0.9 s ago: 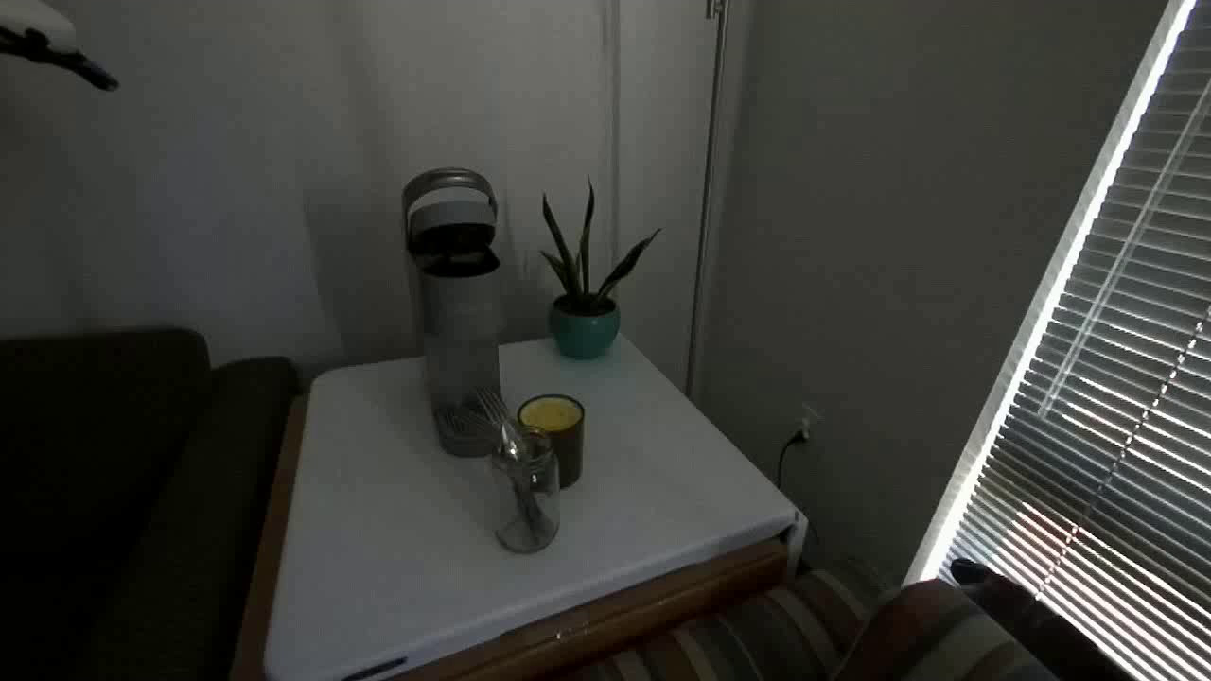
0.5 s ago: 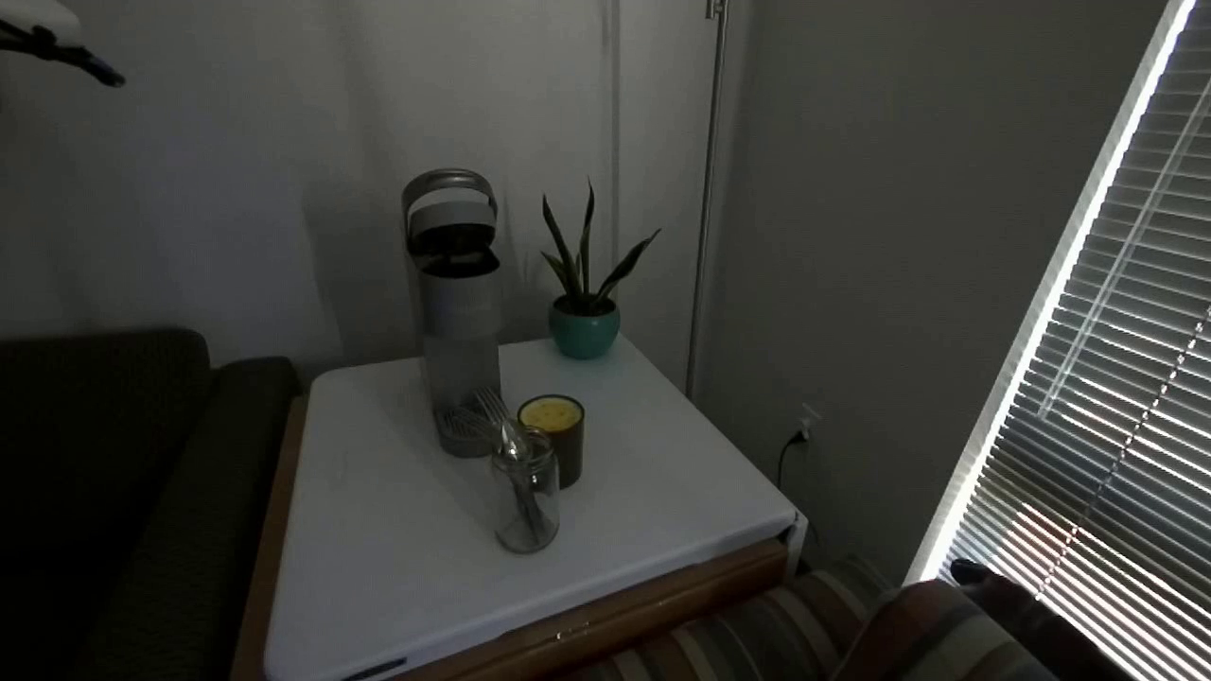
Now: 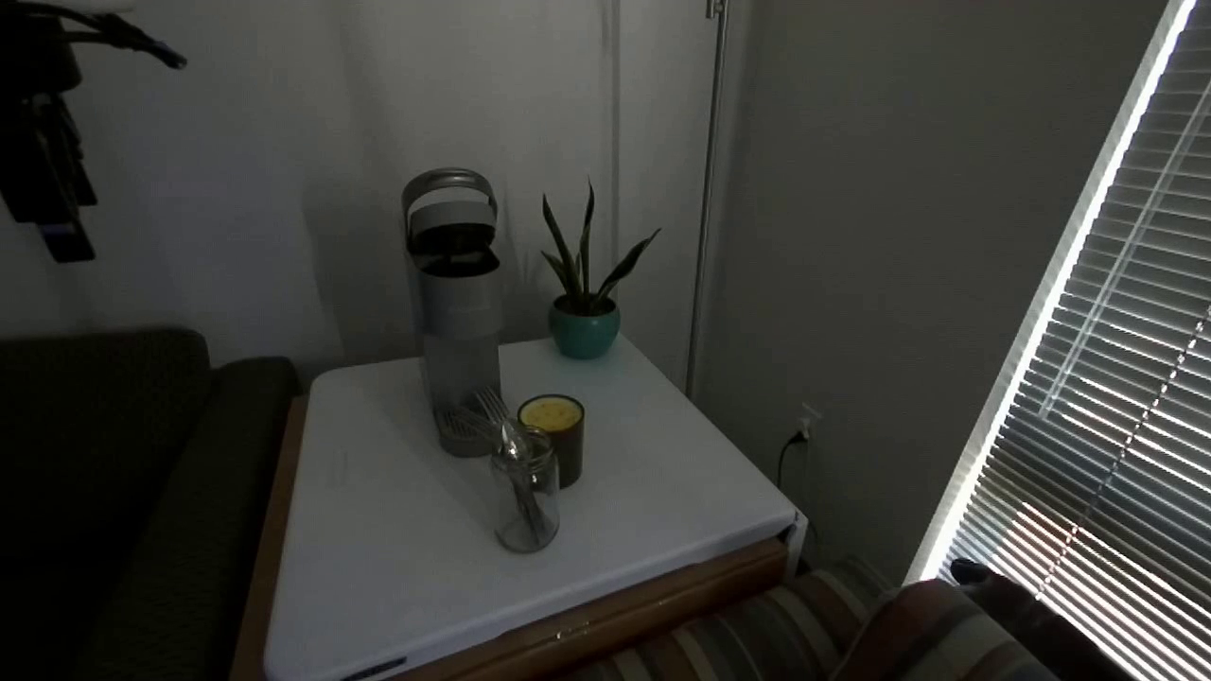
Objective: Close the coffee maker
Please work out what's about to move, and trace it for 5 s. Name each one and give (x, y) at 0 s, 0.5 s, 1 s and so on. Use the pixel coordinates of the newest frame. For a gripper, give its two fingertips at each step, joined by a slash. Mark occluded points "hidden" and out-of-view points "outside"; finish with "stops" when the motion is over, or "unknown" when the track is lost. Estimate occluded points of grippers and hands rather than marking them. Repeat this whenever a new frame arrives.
gripper: (84, 256)/(83, 206) (187, 247)/(180, 196) (188, 245)/(180, 194) (261, 216)/(237, 167) (362, 195)/(323, 146) (406, 167)/(364, 120) (416, 117)/(382, 80) (435, 174)/(427, 161) (470, 182)/(470, 181) (461, 205)/(461, 205) (447, 230)/(447, 230)

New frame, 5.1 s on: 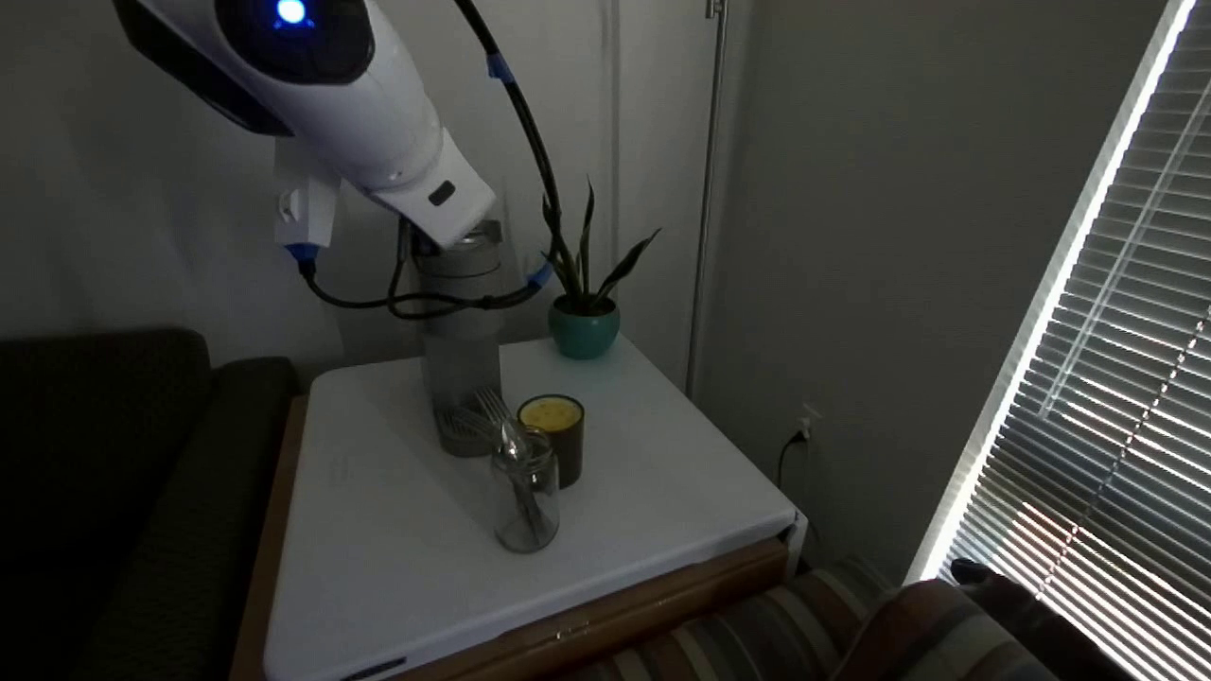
gripper: (445, 227)/(445, 226) (425, 228)/(425, 227) (421, 252)/(421, 252) (414, 255)/(414, 254) (411, 254)/(411, 254) (400, 238)/(400, 237) (442, 194)/(442, 193) (415, 121)/(415, 121) (393, 63)/(389, 64) (401, 61)/(384, 63) (393, 56)/(362, 61)

